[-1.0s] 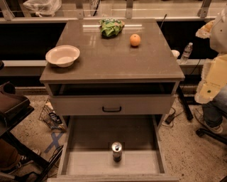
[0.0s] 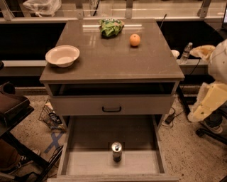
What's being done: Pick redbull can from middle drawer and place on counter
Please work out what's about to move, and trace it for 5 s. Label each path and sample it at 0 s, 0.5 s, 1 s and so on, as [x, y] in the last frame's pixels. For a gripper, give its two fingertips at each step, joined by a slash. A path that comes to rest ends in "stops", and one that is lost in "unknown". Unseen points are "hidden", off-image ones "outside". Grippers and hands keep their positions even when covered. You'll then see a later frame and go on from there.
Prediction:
robot gripper: [190, 53]/[189, 119] [184, 74]/[177, 133] [181, 77]/[171, 133] [177, 83]/[167, 137] [167, 96]/[157, 143] [156, 111]/[147, 153] [153, 115]/[144, 156] [144, 120]/[136, 157] [135, 125]/[129, 160] [127, 131]/[122, 162] [116, 142]/[114, 156]

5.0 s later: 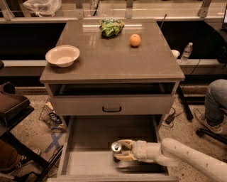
redbull can: [117, 151] [113, 154] [113, 152] [118, 144] [130, 126] [140, 108] [150, 89] [156, 74] [156, 60] [141, 57] [135, 57]
robot gripper: [116, 142]/[114, 156] [113, 143]/[110, 157] [114, 141]/[111, 155] [120, 132]/[116, 147] [132, 113]/[126, 128] [143, 95]/[136, 109] [153, 76]/[145, 89] [159, 62]/[150, 71] [160, 49]/[150, 58] [144, 47]/[135, 55] [137, 47]/[129, 55]

